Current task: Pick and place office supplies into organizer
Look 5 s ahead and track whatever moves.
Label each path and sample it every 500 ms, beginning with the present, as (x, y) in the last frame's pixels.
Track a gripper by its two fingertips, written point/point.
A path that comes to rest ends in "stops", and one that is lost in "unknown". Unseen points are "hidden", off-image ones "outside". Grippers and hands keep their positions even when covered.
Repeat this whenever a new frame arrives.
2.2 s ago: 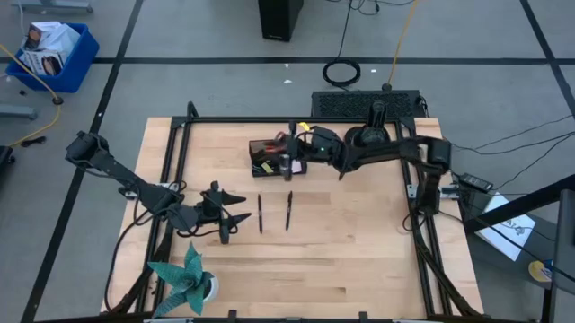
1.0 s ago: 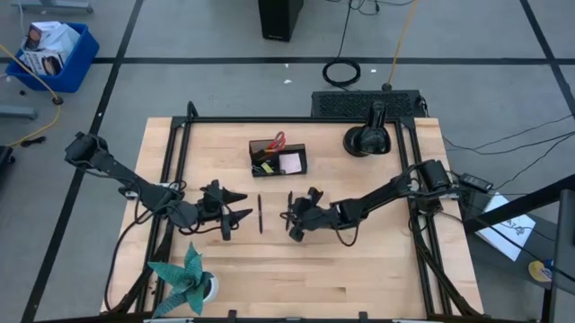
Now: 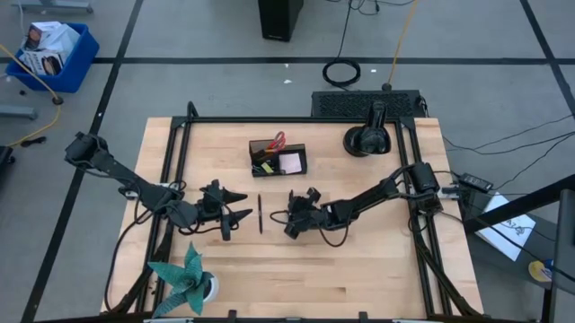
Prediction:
black pen: (290, 210) (291, 214) (292, 222) (292, 225) (292, 225) (292, 225) (292, 225) (292, 225) (291, 225) (288, 224) (286, 227)
robot's left gripper: (249, 196)/(253, 210) (249, 197)/(253, 210) (249, 197)/(253, 210) (249, 197)/(253, 210) (249, 196)/(253, 210) (251, 201)/(254, 216) (252, 205)/(255, 220) (252, 208)/(254, 223) (252, 213)/(253, 228) stops
robot's right gripper: (285, 210)/(288, 204) (288, 214)/(289, 211) (287, 224)/(287, 223) (274, 229)/(275, 224) (294, 223)/(298, 221) (291, 217)/(302, 216) (285, 225)/(294, 223) (293, 223)/(301, 221) (303, 219)/(308, 216) (306, 225)/(308, 222) (306, 231)/(306, 228)

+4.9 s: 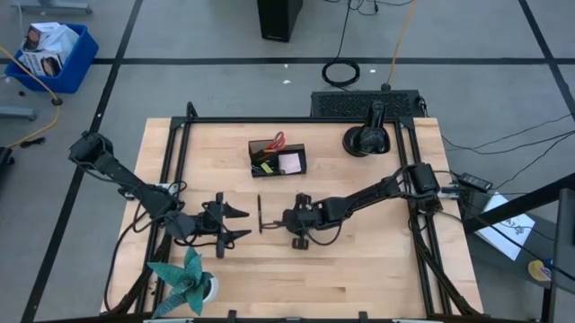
black pen: (287, 227) (281, 229) (288, 229) (290, 220) (286, 216) (282, 215) (281, 216) (280, 216) (279, 216) (274, 216) (270, 203)
robot's left gripper: (251, 216)/(252, 231) (253, 210)/(255, 225) (254, 206)/(256, 221) (254, 206)/(256, 221) (254, 206)/(256, 222) (257, 206)/(258, 222) (267, 205)/(268, 221) (270, 206)/(270, 222) (270, 211)/(270, 216) (270, 212)/(270, 215) (269, 202)/(269, 205)
robot's right gripper: (306, 231)/(306, 228) (304, 230)/(304, 228) (296, 226)/(296, 225) (288, 221)/(288, 220) (283, 216)/(283, 215) (276, 219)/(276, 218) (276, 216)/(276, 215) (274, 217)/(274, 216) (274, 217)/(274, 216) (274, 216)/(274, 216) (291, 203)/(292, 199)

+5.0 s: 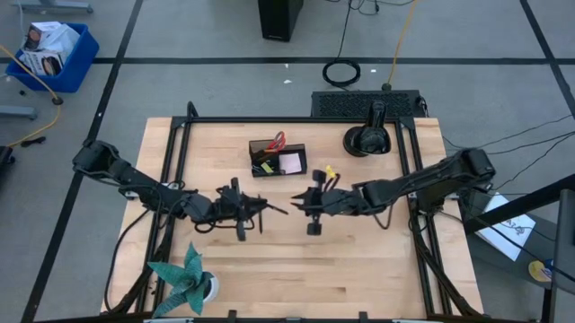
black pen: (270, 206) (263, 158) (253, 142) (251, 136) (256, 139) (262, 145) stops
robot's left gripper: (269, 204)/(269, 207) (256, 164)/(258, 165) (242, 135)/(243, 135) (244, 128)/(245, 128) (252, 125)/(254, 125) (262, 135)/(265, 136) (259, 134)/(267, 137) (242, 168)/(248, 169) (258, 205)/(264, 207) (251, 208)/(259, 208) (253, 211)/(261, 213)
robot's right gripper: (290, 203)/(290, 199) (313, 209)/(314, 205) (320, 217)/(320, 213) (320, 217)/(320, 213) (320, 217)/(320, 213) (320, 217)/(320, 213) (320, 217)/(320, 214) (322, 220)/(322, 216) (327, 231)/(326, 228) stops

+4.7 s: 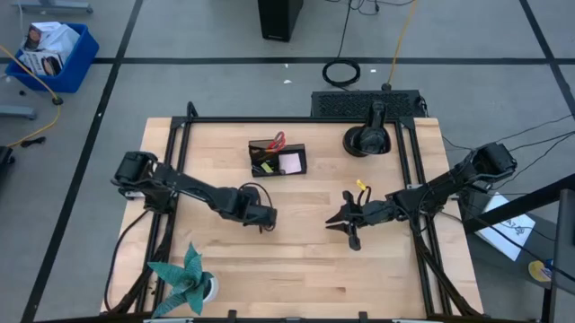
black pen: (260, 214) (260, 214) (260, 214) (260, 214) (259, 214) (259, 214) (263, 214) (263, 214) (275, 213) (300, 212) (313, 212)
robot's left gripper: (253, 214)/(261, 215) (255, 211)/(262, 212) (256, 211)/(263, 213) (255, 213)/(262, 214) (255, 216)/(262, 217) (259, 217)/(260, 217) (261, 216)/(262, 216) (262, 216)/(264, 216) (269, 215)/(270, 216) (300, 218)/(301, 219) (309, 219)/(310, 220)
robot's right gripper: (326, 227)/(325, 224) (326, 227)/(325, 224) (326, 227)/(325, 224) (325, 227)/(325, 224) (325, 227)/(325, 224) (325, 227)/(325, 224) (325, 227)/(325, 223) (325, 225)/(325, 222) (324, 221)/(324, 218) (319, 213)/(319, 210) (320, 224)/(319, 221)

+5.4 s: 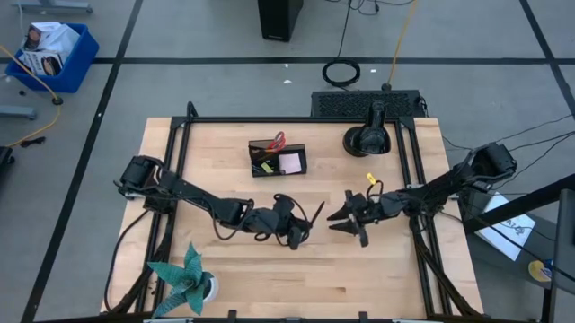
black pen: (314, 218) (315, 219) (316, 220) (316, 220) (315, 221) (313, 223) (309, 215) (303, 197) (297, 161) (279, 146) (267, 141)
robot's left gripper: (311, 224)/(312, 224) (313, 224)/(314, 225) (314, 225)/(314, 226) (314, 226)/(314, 227) (314, 226)/(314, 227) (313, 224)/(314, 226) (281, 205)/(289, 214) (259, 193)/(268, 205) (247, 196)/(256, 208) (243, 200)/(252, 213) (242, 202)/(251, 215)
robot's right gripper: (327, 227)/(326, 221) (328, 222)/(324, 211) (323, 213)/(321, 203) (313, 216)/(312, 205) (314, 216)/(313, 212) (314, 216)/(313, 214) (313, 212)/(313, 210) (299, 200)/(299, 198) (290, 158)/(290, 156) (276, 141)/(277, 139) (263, 134)/(264, 133)

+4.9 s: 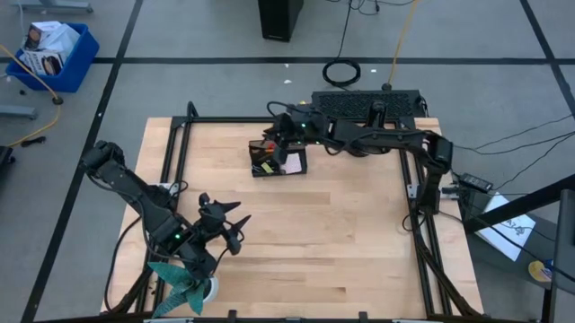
robot's left gripper: (242, 202)/(251, 215) (243, 205)/(252, 218) (243, 205)/(252, 217) (243, 205)/(252, 217) (245, 206)/(253, 219) (277, 217)/(280, 234) (264, 205)/(266, 220) (254, 208)/(254, 223) (250, 203)/(248, 217) (250, 195)/(250, 209) (243, 190)/(242, 204)
robot's right gripper: (264, 134)/(265, 132) (261, 139)/(261, 137) (259, 143)/(260, 140) (253, 144)/(254, 137) (261, 147)/(262, 140) (302, 201)/(301, 193) (333, 216)/(332, 207) (347, 221)/(345, 212) (346, 217)/(344, 209) (347, 208)/(346, 199) (352, 205)/(351, 197)

